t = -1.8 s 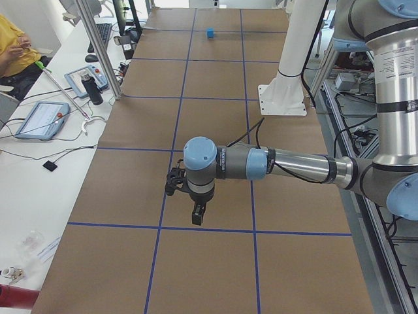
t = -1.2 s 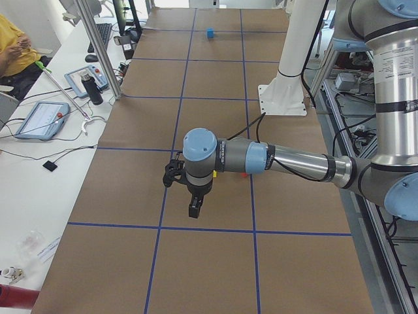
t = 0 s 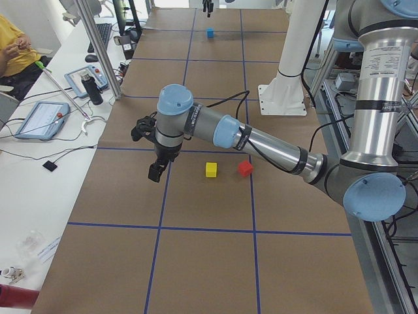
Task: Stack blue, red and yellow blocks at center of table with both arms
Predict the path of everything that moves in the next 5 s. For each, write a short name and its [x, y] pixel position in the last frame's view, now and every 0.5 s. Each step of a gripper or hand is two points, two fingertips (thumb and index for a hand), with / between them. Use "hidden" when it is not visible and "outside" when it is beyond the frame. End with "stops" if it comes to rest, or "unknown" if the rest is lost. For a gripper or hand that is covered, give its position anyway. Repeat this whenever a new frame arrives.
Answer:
blue block: [210, 33] [210, 33] [210, 33] [210, 33] [206, 33] [199, 40] [190, 52] [192, 75] [197, 89] [201, 94] [202, 96]
robot's right gripper: [209, 18]/[205, 13] [210, 25]/[208, 20] [210, 31]/[209, 26] [211, 35]/[209, 30] [210, 36]/[208, 33] [199, 37]/[197, 34] [188, 51]/[189, 47] [192, 77]/[194, 72] [200, 96]/[201, 90] [203, 100]/[204, 94] [190, 87]/[192, 79]

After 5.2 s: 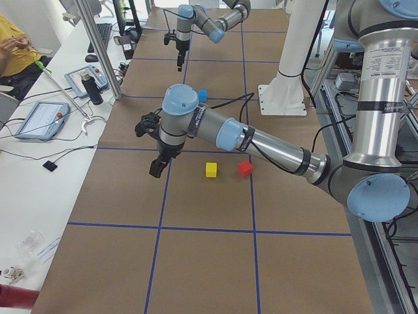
robot's left gripper: [157, 176]/[172, 158] [176, 170]/[186, 151] [199, 175]/[204, 157] [210, 173]/[214, 157] [226, 164]/[233, 151] [231, 166]/[242, 156] [238, 165]/[251, 156] stops
robot's right gripper: [181, 73]/[183, 65] [174, 29]/[174, 23] [183, 10]/[180, 4] [192, 3]/outside stops

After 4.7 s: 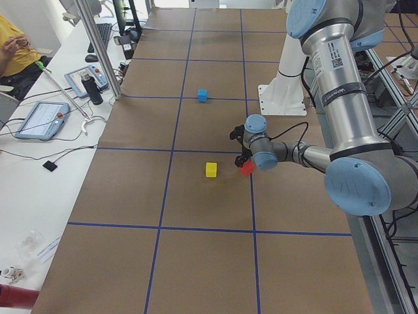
red block: [247, 167] [247, 168] [246, 167] [241, 156] [236, 144] [222, 115] [207, 83] [204, 84] [201, 85] stops
hand on the left: [14, 39]/[20, 41] [14, 39]/[20, 41] [13, 39]/[19, 41] [13, 39]/[19, 41] [13, 39]/[19, 41] [13, 39]/[19, 41] [14, 39]/[20, 41] [12, 39]/[18, 41] [11, 39]/[16, 41] [8, 43]/[13, 46] [5, 46]/[10, 50]
robot's left gripper: [241, 166]/[254, 156] [239, 169]/[252, 159] [237, 171]/[250, 162] [238, 167]/[246, 161] [231, 149]/[237, 142] [214, 113]/[218, 106] [204, 87]/[206, 81] [197, 87]/[199, 81] [197, 90]/[199, 84] stops
robot's right gripper: [193, 3]/outside [194, 3]/outside [194, 3]/outside [194, 4]/outside [198, 4]/outside [206, 5]/outside stops

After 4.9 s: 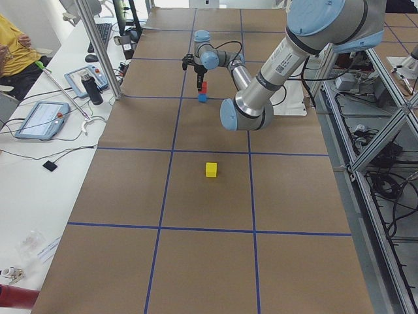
hand on the left: [5, 46]/[10, 50] outside outside outside outside [8, 47]/[12, 50] [14, 43]/[21, 47] [12, 43]/[19, 46] [11, 43]/[17, 45] [9, 43]/[14, 44] outside

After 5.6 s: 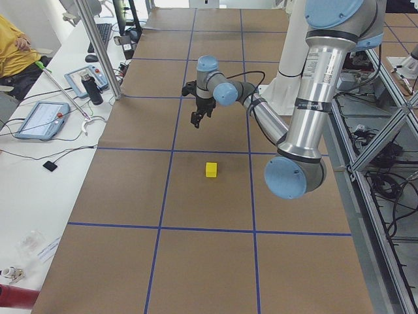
yellow block: [211, 169] [211, 169] [211, 169] [211, 169] [211, 169] [211, 167] [212, 160] [205, 129] [199, 98] [202, 79] [202, 80]
robot's left gripper: [197, 128]/[208, 118] [206, 152]/[213, 139] [206, 165]/[209, 150] [209, 171]/[212, 156] [210, 173]/[213, 159] [210, 176]/[213, 163] [212, 167]/[214, 159] [206, 133]/[208, 126] [199, 102]/[201, 95] [203, 84]/[204, 78] [204, 83]/[205, 78]

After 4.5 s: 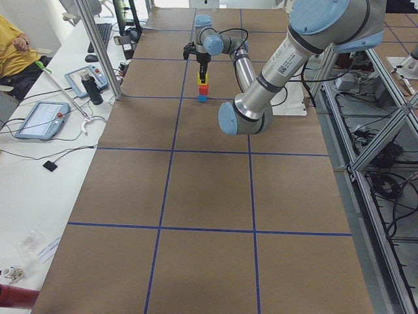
hand on the left: outside outside outside [15, 43]/[21, 46] [16, 42]/[22, 45] [15, 43]/[21, 45] [10, 46]/[15, 48] [8, 48]/[12, 49] outside outside outside
hand on the right: [14, 43]/[18, 49] [15, 42]/[19, 49] [16, 42]/[19, 49] [17, 42]/[20, 49] [18, 42]/[20, 49] [16, 43]/[17, 50] [7, 44]/[7, 50] [2, 45]/[1, 50] outside outside outside
robot's left gripper: [203, 84]/[204, 78] [204, 84]/[205, 78] [202, 86]/[203, 81] [202, 87]/[204, 81] [204, 87]/[205, 81] [205, 87]/[207, 82] [205, 87]/[207, 78] [204, 82]/[208, 72] [194, 103]/[202, 92] [184, 149]/[195, 136] [197, 194]/[205, 175]

